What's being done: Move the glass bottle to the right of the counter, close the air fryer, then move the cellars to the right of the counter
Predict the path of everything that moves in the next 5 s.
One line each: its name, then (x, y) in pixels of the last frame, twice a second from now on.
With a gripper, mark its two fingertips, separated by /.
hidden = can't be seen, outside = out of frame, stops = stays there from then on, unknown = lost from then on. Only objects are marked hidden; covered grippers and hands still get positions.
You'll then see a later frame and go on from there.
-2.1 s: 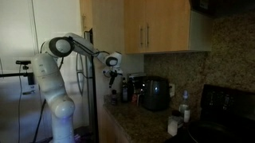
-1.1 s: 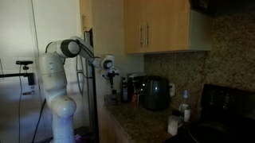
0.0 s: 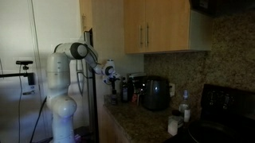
gripper: (114, 91)/(114, 87) (115, 92)/(114, 88) (114, 92)/(114, 88) (114, 92)/(114, 88) (114, 93)/(113, 89) (116, 97)/(116, 93) (116, 96)/(116, 94) (118, 96)/(118, 94) (117, 90)/(117, 87) (112, 90)/(111, 87) (112, 90)/(110, 87)

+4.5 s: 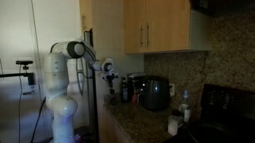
pepper shaker with black cap: (112, 97) (112, 97) (112, 97) (113, 97) (116, 98) (123, 100) (127, 106) (137, 116) (144, 119) (156, 123) (161, 125)
gripper: (112, 90)/(111, 87) (112, 91)/(110, 87) (112, 93)/(111, 90) (112, 93)/(112, 91) (115, 93)/(115, 91) (123, 95)/(124, 93) (125, 99)/(127, 97) (138, 110)/(142, 108) (142, 112)/(147, 110) (154, 114)/(160, 112) (159, 118)/(165, 116)

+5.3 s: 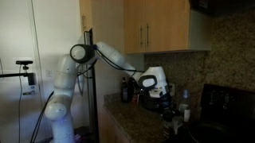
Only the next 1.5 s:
gripper: (166, 119)/(172, 117) (165, 119)/(174, 118) (167, 110)/(181, 109) unknown

